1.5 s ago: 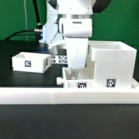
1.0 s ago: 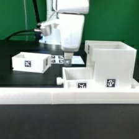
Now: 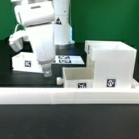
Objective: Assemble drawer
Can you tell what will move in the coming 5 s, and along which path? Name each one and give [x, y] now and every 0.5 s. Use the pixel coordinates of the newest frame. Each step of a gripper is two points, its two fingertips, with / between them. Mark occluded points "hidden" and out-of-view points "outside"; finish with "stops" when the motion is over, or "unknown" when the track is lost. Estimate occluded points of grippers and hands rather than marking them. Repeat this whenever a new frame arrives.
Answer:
white drawer housing: [110, 65] [112, 65] [114, 65] [115, 65] stops
white drawer with knob: [79, 80] [81, 80] [84, 80] [91, 80] [98, 80] [104, 79] [107, 79] stops
gripper: [46, 75]/[43, 67] [58, 84]/[54, 75] [62, 85]/[59, 75] [74, 88]/[70, 77] [81, 87]/[78, 77] [89, 87]/[83, 76] [77, 88]/[73, 78] [49, 74]/[50, 65] [39, 61]/[42, 55] [38, 62]/[45, 56] [30, 58]/[46, 53]

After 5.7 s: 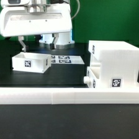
white drawer with knob: [32, 62] [32, 62] [32, 62] [32, 62] [32, 62] [33, 63] [35, 63] [42, 62] [48, 58] [48, 59] [52, 60]
gripper: [28, 52]/[50, 50] [34, 51]/[55, 50] [33, 54]/[53, 54] [34, 57]/[53, 57] [39, 64]/[57, 64] [43, 65]/[55, 65] [49, 65]/[50, 65] [57, 63]/[58, 63] [62, 56]/[64, 56] [59, 57]/[60, 57] [57, 57]/[58, 57]

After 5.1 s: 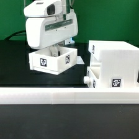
white drawer with knob: [53, 60] [62, 60] [66, 60] [69, 61] [73, 63] [76, 64] [77, 65] [78, 65] [78, 66] [80, 66] [80, 66]
gripper: [57, 57]/[58, 57] [56, 58]/[56, 57] [56, 58]/[56, 57] [62, 61]/[62, 61] [62, 62]/[62, 62] [64, 62]/[64, 62] [65, 63]/[65, 63] [65, 63]/[65, 63] [66, 63]/[66, 63] [67, 63]/[67, 63] [68, 64]/[68, 63]

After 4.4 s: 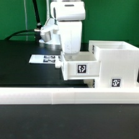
white drawer with knob: [80, 66] [80, 66] [80, 66] [83, 66] [88, 66] [92, 66] stops
gripper: [67, 63]/[67, 63] [68, 63]/[68, 63] [67, 64]/[67, 64] [72, 63]/[72, 63] [79, 63]/[78, 63] [80, 65]/[77, 61] [82, 56]/[77, 50] [69, 45]/[66, 39] [67, 53]/[63, 46] [67, 63]/[63, 55] [64, 69]/[61, 61]

